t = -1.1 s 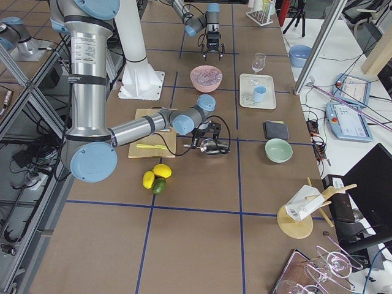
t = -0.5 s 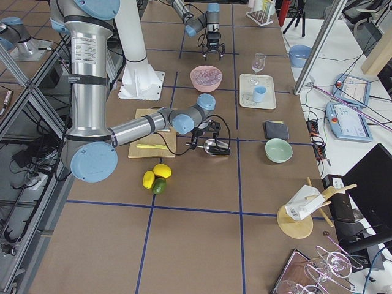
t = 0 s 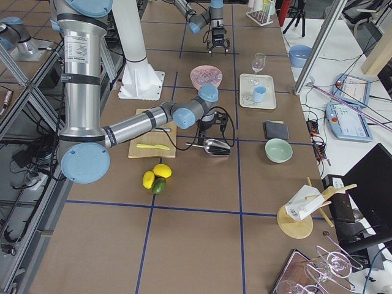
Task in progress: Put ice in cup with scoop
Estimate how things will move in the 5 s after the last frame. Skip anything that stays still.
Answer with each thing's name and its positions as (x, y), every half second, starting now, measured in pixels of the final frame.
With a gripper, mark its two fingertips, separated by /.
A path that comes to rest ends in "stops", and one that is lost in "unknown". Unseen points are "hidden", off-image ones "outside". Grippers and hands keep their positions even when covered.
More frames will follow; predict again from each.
robot's left gripper: (226, 56)/(213, 57) (243, 32)/(231, 36) (254, 9)/(243, 13) outside/(239, 5) outside/(232, 2) outside outside/(220, 1) outside/(219, 2) outside/(222, 1) stops
robot's right gripper: (204, 131)/(201, 145) (211, 144)/(210, 159) (212, 149)/(212, 165) (214, 150)/(214, 166) (218, 158)/(219, 175) (225, 164)/(227, 181) (227, 166)/(229, 185) (231, 166)/(235, 185) (230, 169)/(234, 188) stops

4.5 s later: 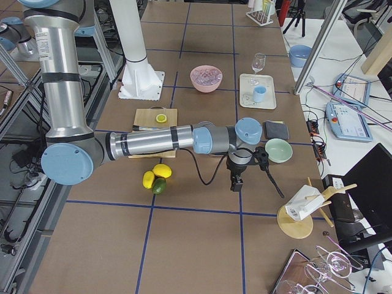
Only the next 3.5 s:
robot's right gripper: (229, 169)/(233, 189) (229, 170)/(232, 190) (227, 172)/(230, 191) (227, 172)/(230, 191) (227, 172)/(230, 192) (227, 172)/(229, 192) (226, 172)/(228, 192) (224, 174)/(227, 194)

